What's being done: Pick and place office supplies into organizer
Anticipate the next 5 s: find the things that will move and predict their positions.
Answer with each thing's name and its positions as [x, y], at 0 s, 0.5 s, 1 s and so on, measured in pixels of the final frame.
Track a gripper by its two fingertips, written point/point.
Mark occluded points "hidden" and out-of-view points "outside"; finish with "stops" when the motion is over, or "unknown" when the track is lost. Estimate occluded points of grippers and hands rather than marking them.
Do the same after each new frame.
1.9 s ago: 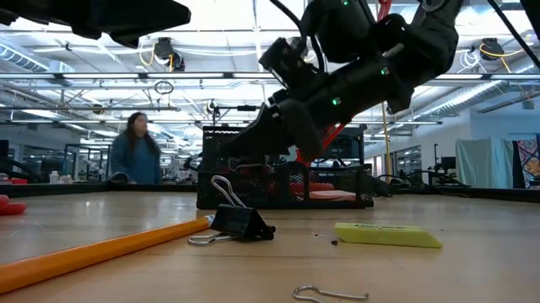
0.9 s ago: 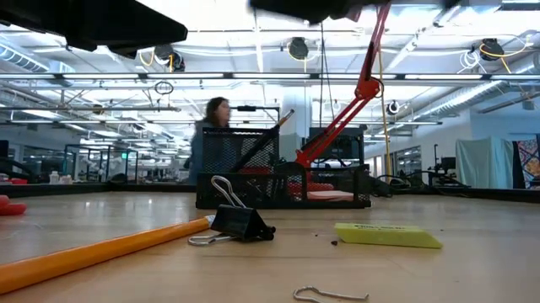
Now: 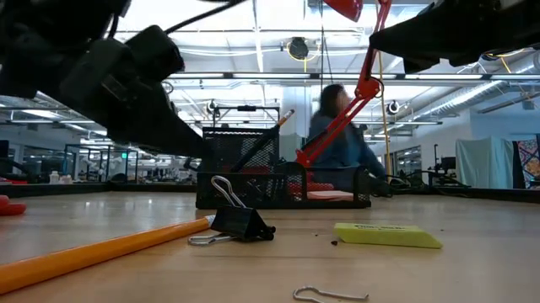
black binder clip: [238, 220] [238, 220] [238, 220] [238, 220] [238, 220] [238, 220] [238, 220] [238, 220] [231, 220] [225, 185] [231, 109]
robot's left gripper: [213, 155]/[212, 154] [209, 185]/[210, 185] [222, 155]/[220, 153] [216, 55]/[211, 53] [242, 97]/[221, 110] [233, 132]/[199, 146] [235, 153]/[199, 169] [255, 193]/[221, 217] [244, 213]/[216, 233] [230, 179]/[226, 181] [234, 27]/[234, 27]
robot's right gripper: [369, 56]/[368, 56] [365, 57]/[365, 57] [366, 68]/[366, 68] [365, 77]/[365, 77] [405, 40]/[405, 40] [445, 39]/[445, 39] [443, 46]/[443, 46] [439, 50]/[439, 50] [439, 55]/[439, 55] stops

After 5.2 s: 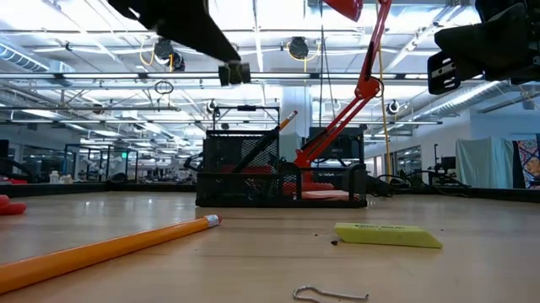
black binder clip: [234, 72] [232, 119] [230, 166] [228, 188] [226, 192] stops
robot's left gripper: [238, 61]/[238, 61] [232, 130]/[232, 131] [232, 162]/[232, 162] [233, 185]/[233, 185] [235, 179]/[235, 186] [245, 87]/[243, 88] outside outside [134, 12]/[133, 12] [144, 22]/[143, 21] [147, 24]/[143, 22]
robot's right gripper: [439, 58]/[439, 58] [438, 59]/[438, 59] [432, 66]/[432, 66] [432, 66]/[432, 66] [432, 66]/[432, 66] [432, 66]/[432, 66] [422, 62]/[422, 62] [424, 54]/[424, 54] stops

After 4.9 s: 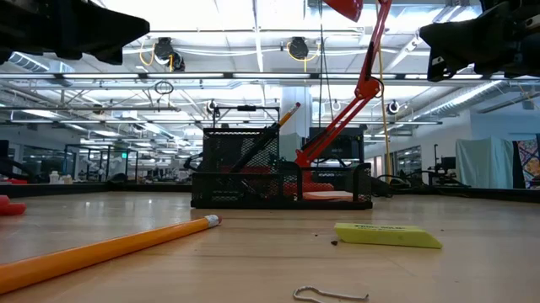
yellow eraser: [387, 235] [387, 235] [387, 235] [387, 235] [387, 235] [387, 235] [387, 235] [380, 234] [372, 232] [376, 226] [377, 170]
robot's left gripper: [146, 24]/[144, 22] [162, 36]/[160, 35] [169, 45]/[168, 44] [169, 46]/[167, 45] [169, 47]/[167, 45] [169, 50]/[167, 49] [169, 50]/[167, 49] [169, 50]/[167, 49] [169, 50]/[167, 49] [169, 51]/[167, 49] [168, 57]/[166, 55]
robot's right gripper: [424, 51]/[424, 51] [394, 64]/[394, 65] [350, 31]/[344, 38] [392, 11]/[353, 59] [369, 157]/[350, 173] [386, 262]/[360, 248] outside/[374, 275] outside/[386, 284] outside outside [359, 170]/[353, 167]

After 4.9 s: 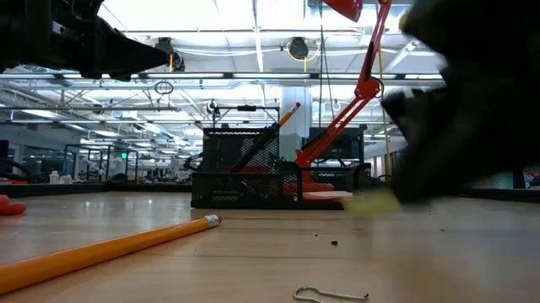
yellow eraser: [388, 200] [333, 48] [322, 59] [258, 125] [248, 146] [242, 164] [242, 176] [242, 188] stops
robot's right gripper: [385, 235]/[376, 229] [336, 65]/[332, 67] [325, 77]/[323, 79] [259, 137]/[260, 137] [245, 146]/[246, 147] [244, 178]/[245, 178] [244, 180]/[246, 179] [243, 177]/[246, 176] [253, 68]/[253, 69] [328, 58]/[328, 58] [368, 94]/[368, 94]

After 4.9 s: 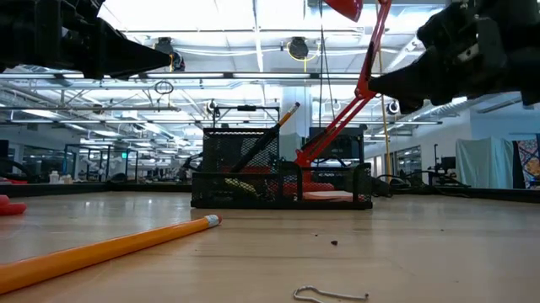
robot's left gripper: [170, 59]/[168, 58] [169, 67]/[167, 66] [169, 72]/[168, 71] [169, 66]/[167, 64] [176, 18]/[175, 16] [108, 66]/[104, 62] outside outside outside outside outside
robot's right gripper: [366, 96]/[366, 96] [385, 83]/[385, 83] [396, 90]/[396, 90] [399, 86]/[399, 86] [399, 88]/[399, 88] [400, 97]/[400, 97] [400, 103]/[400, 103] [401, 111]/[401, 111] stops

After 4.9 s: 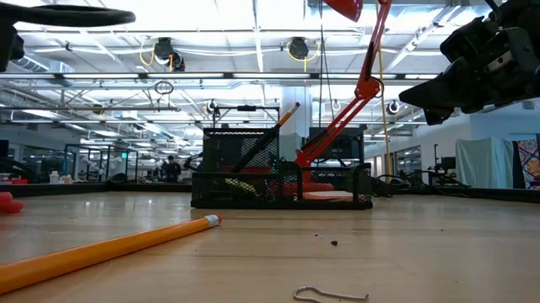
black pen: hidden hidden hidden hidden hidden hidden [67, 94] [181, 26] [229, 49] [248, 90] [254, 124]
robot's left gripper: outside outside outside outside outside outside [104, 80]/[98, 79] outside [247, 4]/[246, 3] [260, 57]/[259, 57] [270, 102]/[270, 101]

